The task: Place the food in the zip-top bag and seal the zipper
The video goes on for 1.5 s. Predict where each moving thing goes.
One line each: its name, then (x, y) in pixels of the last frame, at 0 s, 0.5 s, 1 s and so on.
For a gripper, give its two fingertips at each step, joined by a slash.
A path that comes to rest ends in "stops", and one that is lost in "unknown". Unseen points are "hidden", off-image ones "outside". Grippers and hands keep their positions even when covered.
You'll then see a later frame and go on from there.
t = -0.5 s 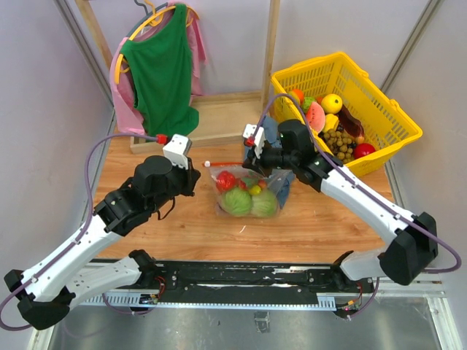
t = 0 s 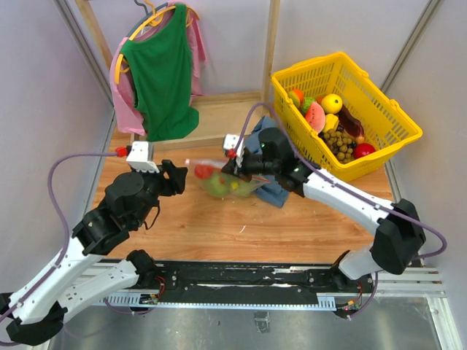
clear zip-top bag of toy food: (225, 179) (222, 202) (226, 212) (229, 219)
robot's left gripper: (168, 166)/(187, 166) (146, 173)/(172, 171) (144, 177)/(170, 173) (135, 176)/(159, 173)
robot's right gripper: (221, 171)/(221, 170) (210, 217)/(211, 194) (254, 166)/(273, 149) (323, 162)/(356, 159)

